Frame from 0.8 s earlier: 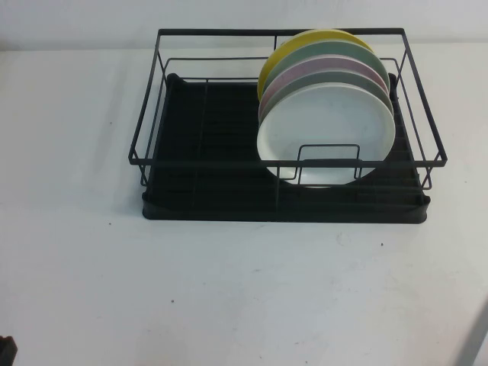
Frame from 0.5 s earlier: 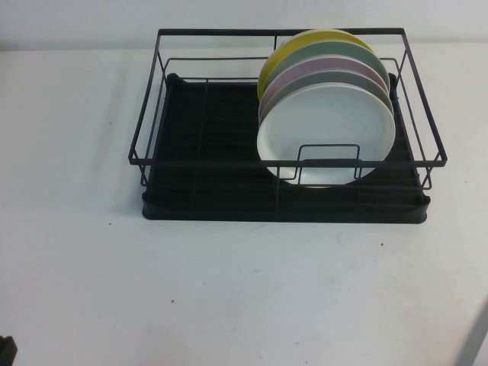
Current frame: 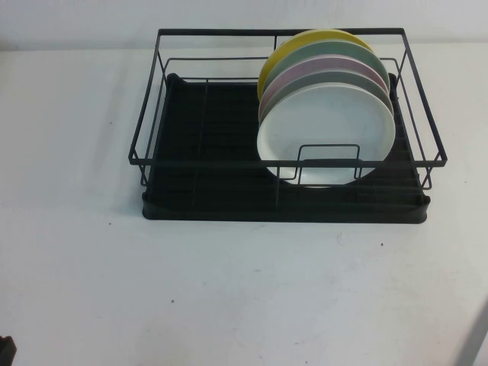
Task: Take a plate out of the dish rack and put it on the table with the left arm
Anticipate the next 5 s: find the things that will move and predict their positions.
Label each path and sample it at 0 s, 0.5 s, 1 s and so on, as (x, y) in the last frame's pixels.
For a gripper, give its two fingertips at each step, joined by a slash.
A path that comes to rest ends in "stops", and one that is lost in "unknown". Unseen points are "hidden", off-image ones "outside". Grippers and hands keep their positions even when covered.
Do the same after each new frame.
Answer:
white plate: (326, 135) (326, 135) (326, 135) (326, 135) (326, 135) (326, 135) (328, 128) (333, 112) (325, 104) (291, 185) (284, 295)
robot's left gripper: (5, 349)/(5, 349) (2, 318)/(2, 318) outside (53, 269)/(53, 269) (164, 82)/(173, 94) (287, 73)/(300, 94) (301, 88)/(313, 109) (308, 94)/(319, 111) (305, 24)/(308, 29) (228, 154)/(232, 157) (221, 278)/(225, 279)

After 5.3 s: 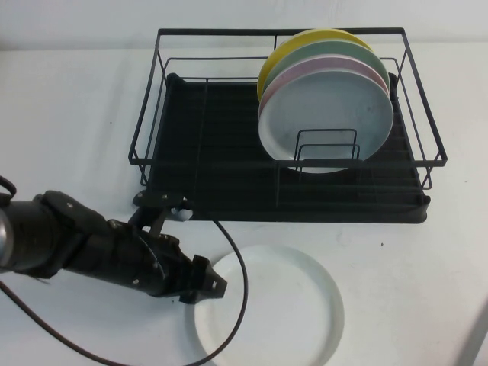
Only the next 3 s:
robot's left gripper: (202, 284)/(221, 290) (150, 199)/(151, 200) (128, 294)/(128, 294) (52, 297)/(53, 297) (11, 348)/(11, 348) stops

